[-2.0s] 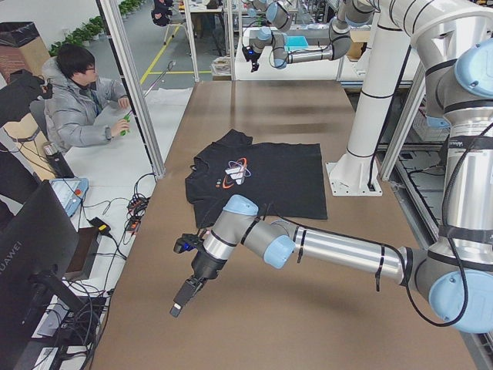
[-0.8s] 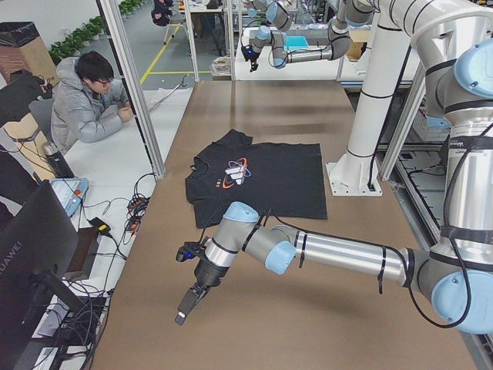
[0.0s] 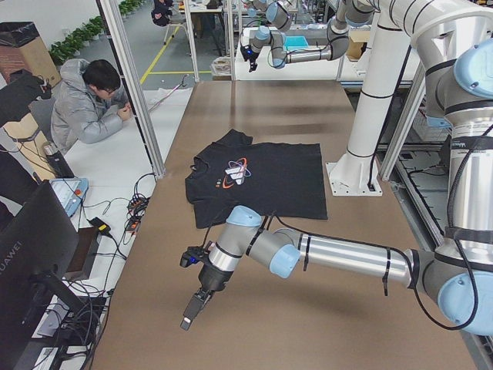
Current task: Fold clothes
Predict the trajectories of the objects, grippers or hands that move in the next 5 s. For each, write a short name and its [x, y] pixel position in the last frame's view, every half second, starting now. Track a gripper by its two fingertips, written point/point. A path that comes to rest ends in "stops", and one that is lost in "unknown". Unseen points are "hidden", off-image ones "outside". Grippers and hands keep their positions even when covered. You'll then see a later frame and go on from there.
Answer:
left gripper: [184, 329]/[186, 323] [183, 310]/[185, 305] [182, 292]/[184, 287] [182, 275]/[184, 270] [182, 258]/[184, 253] [183, 248]/[185, 244] [183, 247]/[186, 242] stops
right gripper: [250, 72]/[253, 70] [243, 79]/[246, 77] [237, 87]/[240, 86] [238, 102]/[240, 100] [239, 118]/[240, 115] [238, 129]/[238, 127] [238, 133]/[239, 131] stops

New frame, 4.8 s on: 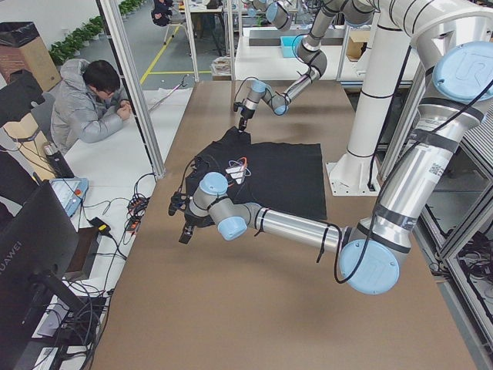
left gripper: [183, 244]/[185, 239] [183, 244]/[185, 239] [183, 244]/[185, 239] [183, 244]/[185, 239] [183, 243]/[185, 238] [189, 238]/[191, 233] [201, 228]/[203, 223] [210, 222]/[212, 217] [219, 219]/[219, 214] [222, 221]/[222, 217] [221, 227]/[223, 222]
right gripper: [240, 133]/[241, 132] [236, 132]/[237, 131] [234, 137]/[235, 136] [233, 143]/[234, 142] [233, 144]/[233, 142] [233, 144]/[234, 140] [234, 141]/[235, 138] [236, 139]/[237, 136] stops

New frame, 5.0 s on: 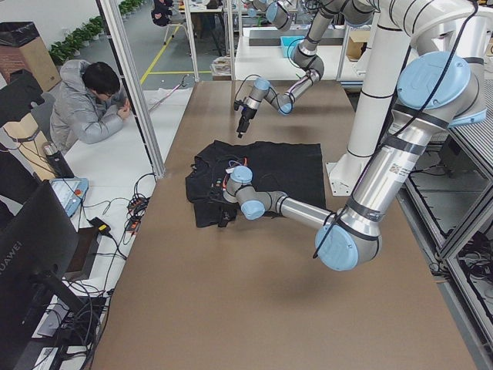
left gripper: [221, 227]/[223, 222] [222, 230]/[223, 224] [222, 230]/[223, 226] [221, 228]/[222, 225] [220, 226]/[220, 224] [218, 213]/[219, 211] [225, 194]/[226, 193] [228, 185]/[229, 183] [228, 181]/[229, 178] [226, 176]/[227, 173] [224, 172]/[225, 168]

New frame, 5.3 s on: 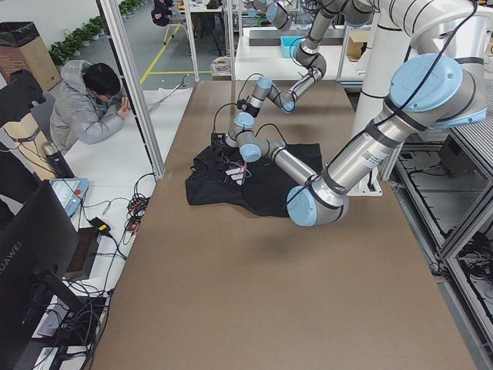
left gripper: [223, 169]/[223, 165] [243, 173]/[244, 168] [258, 176]/[259, 171] [263, 177]/[264, 173] [268, 179]/[269, 174] [272, 181]/[273, 176] stops
right gripper: [244, 131]/[245, 128] [254, 125]/[255, 121] [265, 121]/[266, 118] [280, 125]/[280, 122] [295, 128]/[295, 125] [307, 131]/[307, 128] [310, 136]/[310, 133] [314, 141]/[314, 138] [316, 144]/[316, 141] stops

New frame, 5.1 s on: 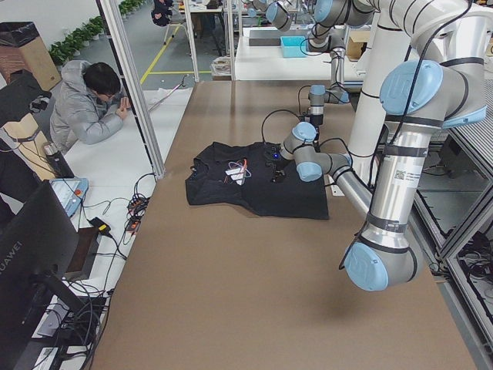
left gripper: [274, 183]/[275, 178] [287, 185]/[288, 181] [299, 191]/[299, 187] [309, 200]/[308, 195] [319, 209]/[318, 204] [323, 215]/[322, 211] [327, 221]/[326, 217] [327, 219]/[326, 216] [327, 217]/[326, 215] [326, 212]/[326, 211] [323, 195]/[323, 194]
right gripper: [316, 144]/[316, 143] [314, 143]/[315, 142] [313, 143]/[314, 142] [312, 143]/[313, 142] [310, 143]/[312, 142] [310, 143]/[312, 142] [310, 143]/[311, 142] [310, 143]/[311, 142] [310, 143]/[311, 142] [311, 141]/[312, 140] [315, 132]/[316, 132]

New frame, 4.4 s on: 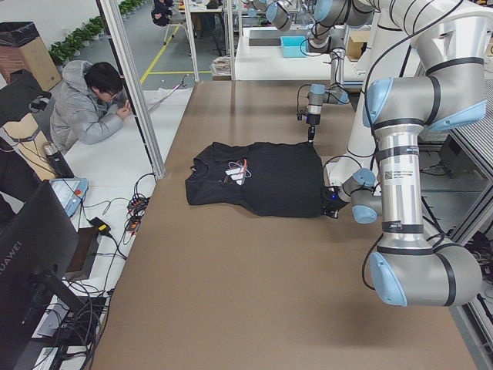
black printed T-shirt: [260, 178] [260, 174] [260, 170] [261, 168] [262, 170] [263, 173] [262, 175] [257, 175] [254, 174] stops
left gripper: [327, 216]/[327, 214] [323, 199]/[323, 197] [320, 182]/[320, 180] [317, 168]/[317, 166] [313, 173]/[313, 171] [310, 177]/[310, 176] [304, 180]/[304, 178] [290, 182]/[290, 180] [273, 191]/[273, 189] [261, 192]/[261, 191] [250, 194]/[250, 193]
right gripper: [310, 143]/[311, 142] [314, 134]/[315, 133] [318, 126]/[319, 125] [320, 119]/[322, 118] [314, 118]/[315, 117] [307, 117]/[309, 116] [298, 115]/[299, 115] [283, 114]/[284, 113] [271, 116]/[273, 115] [264, 117]/[266, 116] [258, 118]/[260, 118]

